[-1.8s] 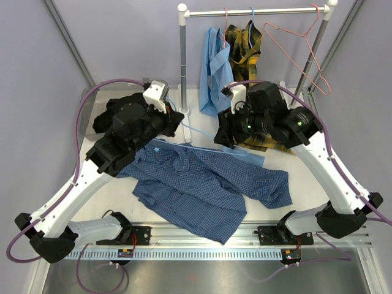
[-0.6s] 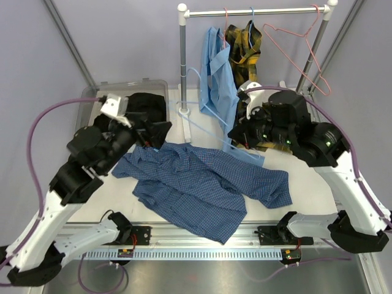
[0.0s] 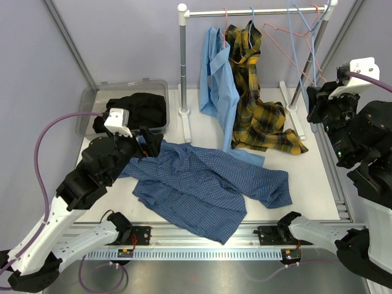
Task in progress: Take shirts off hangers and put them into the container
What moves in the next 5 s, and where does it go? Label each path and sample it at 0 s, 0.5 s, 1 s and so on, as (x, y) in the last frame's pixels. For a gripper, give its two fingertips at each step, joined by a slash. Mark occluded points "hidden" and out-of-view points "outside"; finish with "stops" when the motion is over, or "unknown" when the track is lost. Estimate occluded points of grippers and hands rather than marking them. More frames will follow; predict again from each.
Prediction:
blue checked shirt: (202, 184) (202, 184) (202, 184) (202, 184) (202, 184) (202, 184) (178, 158) (128, 109) (91, 77) (116, 103) (125, 115)
blue wire hanger: (305, 58) (289, 60) (281, 56) (277, 56) (275, 57) (274, 54) (276, 52) (278, 53) (280, 54) stops
robot's left gripper: (139, 132)/(162, 134) (143, 137)/(166, 140) (141, 141)/(164, 144) (143, 152)/(166, 154) (151, 167)/(172, 166) (158, 176)/(178, 170) (169, 170)/(169, 170) (121, 99)/(121, 99) (57, 12)/(57, 12) (106, 65)/(106, 65) (137, 112)/(137, 112)
robot's right gripper: (309, 86)/(309, 86) (294, 89)/(294, 89) (291, 65)/(291, 65) (279, 74)/(279, 74) (275, 77)/(299, 77) (281, 105)/(306, 105) (275, 117)/(299, 115) (270, 117)/(293, 114) (265, 120)/(286, 115) (261, 123)/(281, 119) (260, 123)/(280, 119)

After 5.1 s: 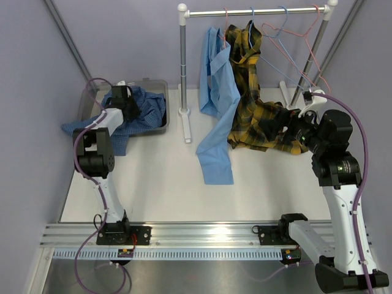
blue checked shirt: (126, 116) (126, 116) (125, 115) (124, 114) (123, 113) (123, 113) (123, 112) (122, 111) (121, 109) (123, 110) (125, 111)
blue wire hanger: (283, 53) (283, 53) (283, 54) (282, 54) (281, 54) (279, 54) (278, 54) stops
robot's left gripper: (139, 113)/(139, 113) (117, 95)/(135, 86) (110, 138)/(125, 125) (120, 155)/(137, 143) (112, 152)/(129, 147) (116, 149)/(126, 147) (115, 149)/(115, 149) (109, 131)/(109, 131) (125, 104)/(125, 104) (140, 121)/(140, 121) (143, 120)/(144, 119)
robot's right gripper: (260, 123)/(280, 119) (259, 125)/(279, 121) (254, 137)/(273, 129) (250, 143)/(268, 133) stops

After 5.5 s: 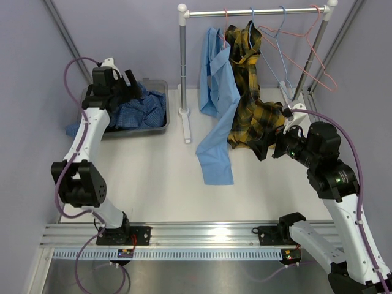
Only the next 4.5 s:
robot's left gripper: (124, 97)/(141, 91) (87, 130)/(104, 117) (77, 132)/(94, 119) (91, 123)/(91, 123) (110, 91)/(110, 91) (121, 119)/(121, 118) (92, 97)/(109, 86) (64, 115)/(94, 108) (73, 143)/(102, 138) (68, 149)/(97, 143)
robot's right gripper: (249, 142)/(268, 132) (250, 145)/(269, 134) (248, 149)/(266, 138) (246, 148)/(264, 137) (244, 143)/(263, 133) (247, 138)/(266, 129) (254, 132)/(275, 123) (295, 116)/(325, 115) (322, 122)/(356, 123) (327, 124)/(363, 125)

